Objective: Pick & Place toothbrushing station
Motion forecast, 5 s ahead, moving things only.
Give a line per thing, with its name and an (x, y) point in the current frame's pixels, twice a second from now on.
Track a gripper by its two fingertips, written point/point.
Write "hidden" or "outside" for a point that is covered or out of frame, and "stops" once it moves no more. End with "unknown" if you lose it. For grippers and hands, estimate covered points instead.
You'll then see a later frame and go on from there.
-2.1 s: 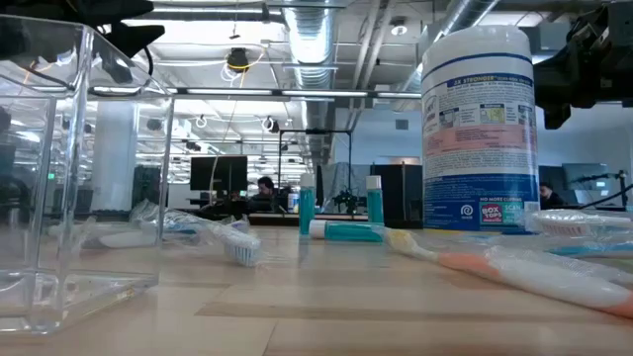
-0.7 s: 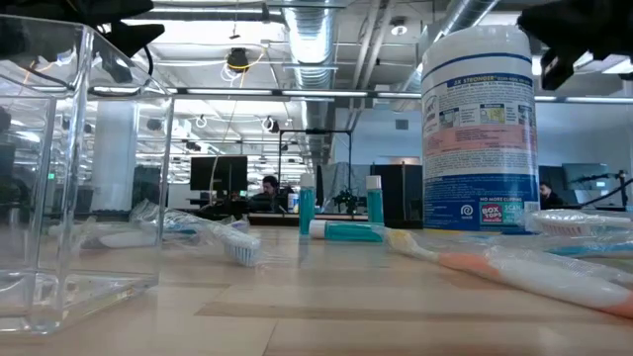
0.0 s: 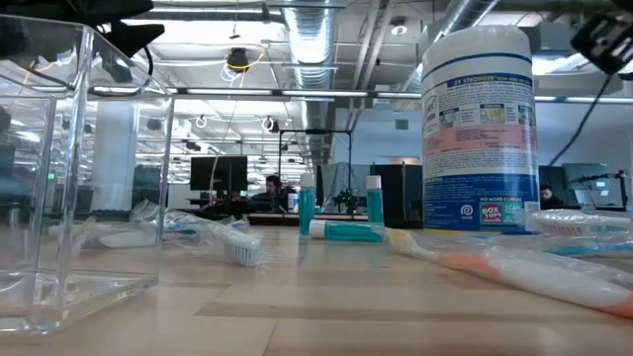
robot's left gripper: (167, 31)/(157, 10) (167, 30)/(157, 10) (166, 29)/(156, 9) (166, 29)/(156, 8) (166, 29)/(156, 9) (167, 30)/(157, 10) (167, 31)/(157, 10) (167, 31)/(157, 10) (167, 31)/(157, 10) (175, 43)/(166, 21) (187, 39)/(177, 12)

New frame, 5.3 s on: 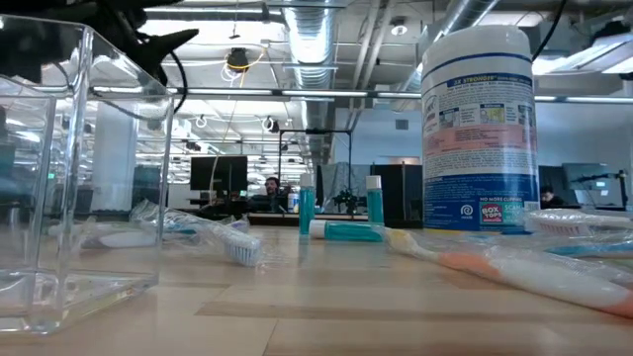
robot's left gripper: (200, 33)/(188, 2) outside (281, 4)/outside (315, 3)/outside outside outside outside outside outside outside outside

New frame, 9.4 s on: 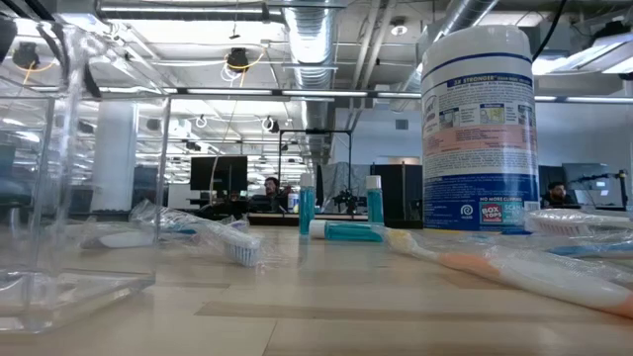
robot's right gripper: outside outside outside outside outside (626, 38)/(613, 50) outside outside outside outside outside

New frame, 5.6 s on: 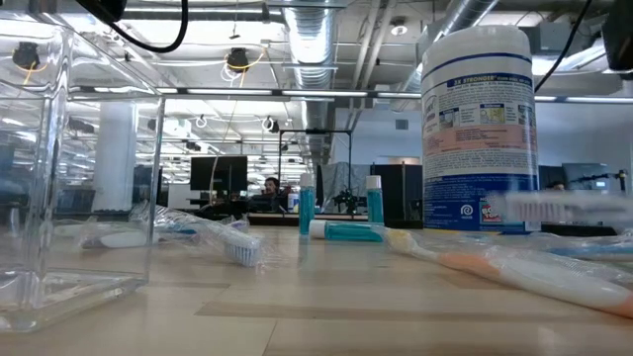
wrapped pink toothbrush: (574, 208) (521, 137) (468, 67) (410, 22) (359, 12) (334, 11) (326, 11) (323, 9) (319, 8) (289, 7) (235, 11)
robot's right gripper: outside outside (466, 33)/(466, 33) outside outside outside outside outside outside outside outside

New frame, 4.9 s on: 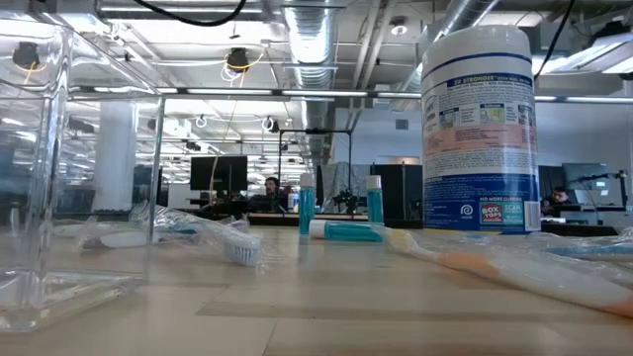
wrapped pink toothbrush: (266, 7) (106, 14) (9, 17) hidden hidden hidden hidden hidden hidden hidden hidden
robot's right gripper: outside outside outside outside outside outside outside outside outside outside outside/(378, 9)

